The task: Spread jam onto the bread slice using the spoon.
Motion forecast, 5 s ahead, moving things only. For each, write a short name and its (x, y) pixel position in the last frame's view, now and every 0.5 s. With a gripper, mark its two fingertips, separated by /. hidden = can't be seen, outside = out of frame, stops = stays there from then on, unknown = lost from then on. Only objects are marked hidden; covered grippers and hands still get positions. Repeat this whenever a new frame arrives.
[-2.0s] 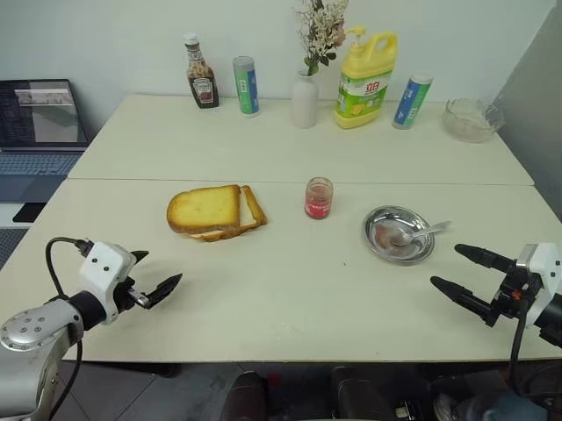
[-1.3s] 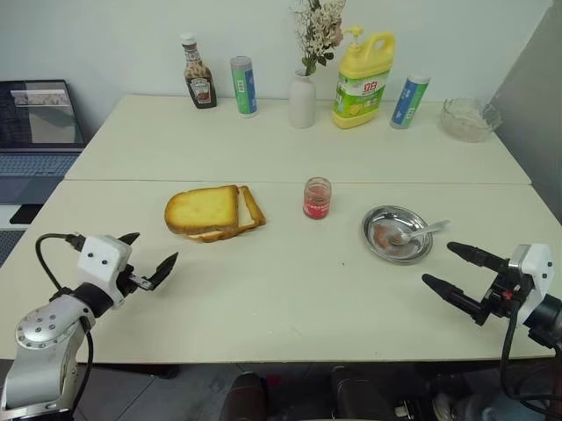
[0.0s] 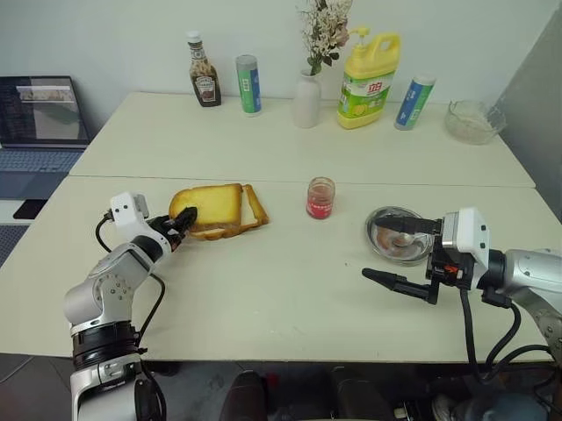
golden toasted bread slice: (206, 208) (207, 204) (271, 230) (317, 295) (321, 292) stops
left gripper: (186, 217)/(196, 209) (181, 210)/(183, 204) (238, 214)/(242, 211) (292, 263)/(297, 265) (300, 254)/(307, 264) (295, 230)/(310, 259) (269, 224)/(284, 265) (263, 255)/(278, 304) (284, 247)/(293, 301) (303, 241)/(308, 297) (297, 233)/(305, 287)
right gripper: (374, 222)/(362, 272) (376, 221)/(364, 271) (388, 235)/(377, 285) (387, 274)/(384, 332) (379, 280)/(375, 337) (378, 280)/(372, 335) (404, 268)/(390, 316) (465, 243)/(430, 253) (454, 232)/(433, 236) (441, 216)/(434, 220) (440, 208)/(437, 212)

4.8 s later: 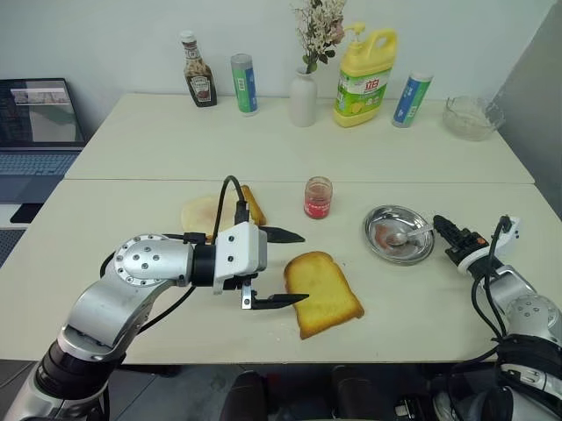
metal spoon: (414, 233) (417, 219) (354, 154) (339, 168) (323, 182) (320, 190) (324, 183) (320, 184) (322, 177) (325, 171) (329, 170)
left gripper: (305, 239)/(309, 296) (286, 225)/(298, 274) (243, 194)/(270, 231) (250, 192)/(277, 228) (256, 190)/(283, 226) (250, 201)/(278, 235) (245, 201)/(271, 233) (244, 200)/(270, 232) (247, 200)/(272, 233) stops
right gripper: (437, 217)/(434, 220) (444, 195)/(442, 199) (369, 116)/(366, 121) (342, 137)/(339, 143) (316, 159)/(313, 165) (312, 169)/(308, 175) (322, 159)/(320, 164) (319, 163)/(316, 168) (327, 153)/(324, 157) (335, 143)/(333, 147) (343, 142)/(342, 146)

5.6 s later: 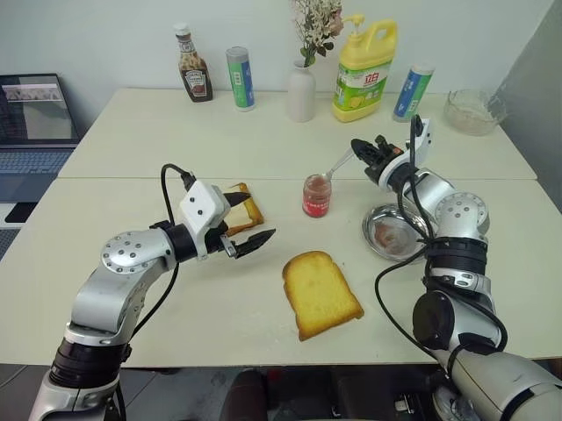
metal spoon: (334, 168) (334, 156) (322, 180) (308, 247) (316, 262) (323, 256) (322, 253) (321, 257) (319, 275) (327, 266) (331, 286)
left gripper: (252, 195)/(276, 230) (256, 201)/(279, 236) (248, 237)/(266, 281) (256, 275)/(271, 326) (257, 268)/(270, 320) (263, 268)/(275, 320) (265, 266)/(277, 318) (265, 267)/(276, 319) (259, 272)/(271, 324) stops
right gripper: (354, 140)/(352, 145) (358, 124)/(356, 128) (344, 141)/(342, 146) (311, 213)/(309, 218) (311, 234)/(309, 241) (314, 233)/(313, 243) (313, 232)/(312, 241) (322, 229)/(320, 236) (330, 243)/(328, 248) (345, 236)/(342, 240) (346, 252)/(345, 256)

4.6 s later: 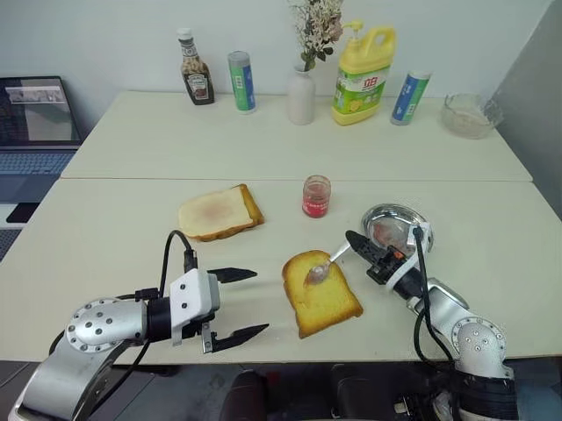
metal spoon: (330, 261) (331, 292) (324, 262) (333, 295) (328, 272) (343, 268) (362, 240) (385, 220) (415, 217) (419, 228) (417, 230)
left gripper: (257, 274)/(270, 325) (258, 274)/(270, 325) (249, 278)/(262, 329) (255, 283)/(266, 336) (257, 287)/(268, 340) (256, 280)/(267, 332) (271, 260)/(283, 311) (289, 236)/(302, 286) (308, 221)/(321, 271) (317, 220)/(329, 269) (317, 217)/(330, 266)
right gripper: (349, 232)/(346, 236) (346, 257)/(344, 261) (341, 233)/(339, 237) (346, 260)/(344, 264) (345, 242)/(343, 246) (357, 237)/(356, 241) (382, 211)/(380, 215) (410, 192)/(408, 198) (444, 194)/(440, 198) (446, 209)/(440, 213) (454, 205)/(436, 210)

